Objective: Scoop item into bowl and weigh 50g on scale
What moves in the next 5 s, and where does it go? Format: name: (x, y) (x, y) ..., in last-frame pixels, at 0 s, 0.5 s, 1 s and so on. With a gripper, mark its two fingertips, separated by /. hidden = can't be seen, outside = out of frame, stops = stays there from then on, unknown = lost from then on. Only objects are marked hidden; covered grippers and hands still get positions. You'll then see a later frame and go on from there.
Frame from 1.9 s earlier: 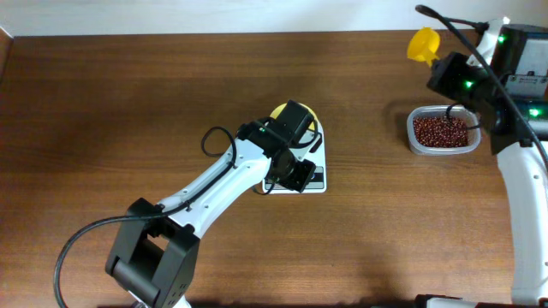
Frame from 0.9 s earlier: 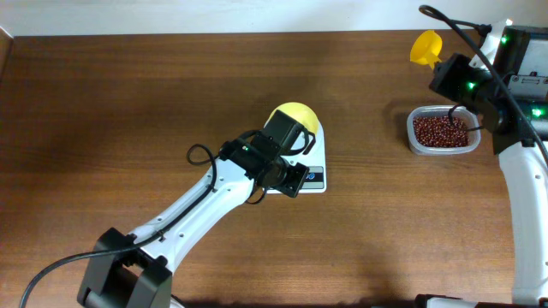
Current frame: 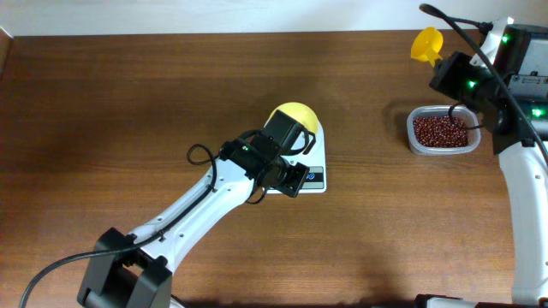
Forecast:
yellow measuring scoop: (429, 49) (429, 49) (429, 49) (429, 49) (429, 49) (429, 49) (429, 49) (429, 49) (429, 49) (428, 50) (424, 70)
robot's left gripper: (296, 179)/(296, 179) (296, 179)/(296, 179) (297, 177)/(297, 177) (295, 181)/(295, 181) (306, 168)/(306, 168) (303, 172)/(303, 172) (301, 175)/(301, 175) (301, 177)/(301, 177) (300, 179)/(300, 179) (301, 155)/(301, 155) (106, 140)/(157, 128)
robot's right gripper: (439, 66)/(439, 66) (439, 66)/(439, 66) (439, 66)/(439, 66) (439, 66)/(439, 66) (439, 66)/(439, 66) (439, 66)/(439, 66) (439, 66)/(439, 66) (439, 66)/(439, 66) (439, 66)/(439, 66) (439, 66)/(439, 66) (435, 83)/(435, 83)

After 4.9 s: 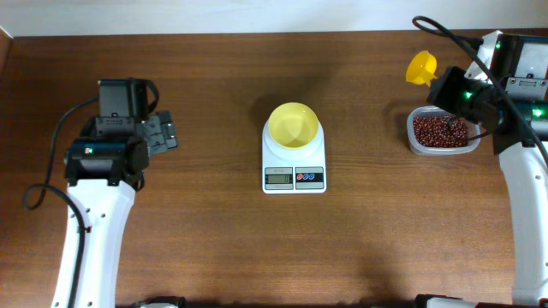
robot's left gripper: (110, 139)/(161, 128) (105, 140)/(156, 128) (105, 140)/(156, 128) (105, 140)/(156, 128) (105, 140)/(156, 128) (105, 140)/(156, 128) (105, 140)/(156, 128) (105, 133)/(155, 120) (217, 154)/(250, 177) (226, 139)/(265, 158) (234, 139)/(271, 159)

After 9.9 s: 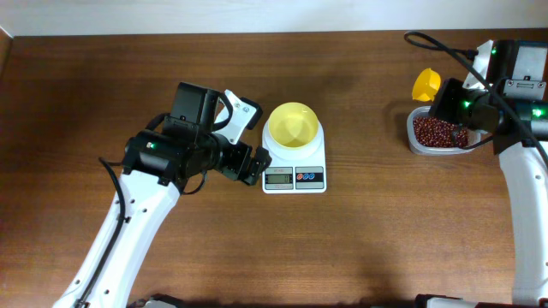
yellow measuring scoop: (429, 87) (429, 85) (427, 92) (428, 94) (430, 91) (431, 91) (442, 108) (457, 135) (448, 134) (449, 133) (455, 132)
robot's right gripper: (438, 100)/(439, 100) (439, 98)/(439, 98) (438, 103)/(438, 103) (437, 109)/(437, 109) (440, 101)/(441, 101) (440, 99)/(441, 99) (465, 109)/(466, 109) (468, 132)/(468, 132) (447, 135)/(447, 135) (457, 143)/(457, 143) (470, 142)/(470, 142)

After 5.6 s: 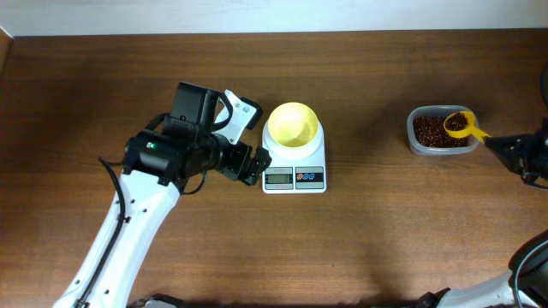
yellow measuring scoop: (463, 127) (462, 123) (462, 123) (457, 110) (401, 87) (363, 94) (340, 99) (321, 95) (308, 109) stops
robot's right gripper: (487, 142)/(487, 142) (487, 139)/(487, 139) (487, 139)/(487, 139) (485, 130)/(485, 130) (433, 109)/(433, 109) (398, 111)/(398, 111) (378, 114)/(377, 114) (354, 106)/(354, 107) (332, 115)/(333, 115) (326, 116)/(326, 116) (325, 118)/(325, 118)

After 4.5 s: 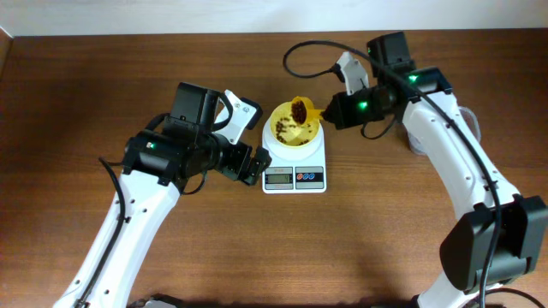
yellow measuring scoop: (305, 110) (307, 111) (299, 102) (335, 85) (372, 68) (393, 90) (415, 112) (437, 134) (442, 136) (457, 116) (363, 110)
robot's right gripper: (326, 116)/(326, 116) (325, 118)/(325, 118) (317, 111)/(317, 111) (325, 111)/(325, 111) (398, 80)/(399, 80) (455, 89)/(455, 90) (469, 122)/(469, 122) (442, 141)/(443, 141) (461, 143)/(461, 143) (485, 141)/(485, 141) (389, 118)/(389, 118)

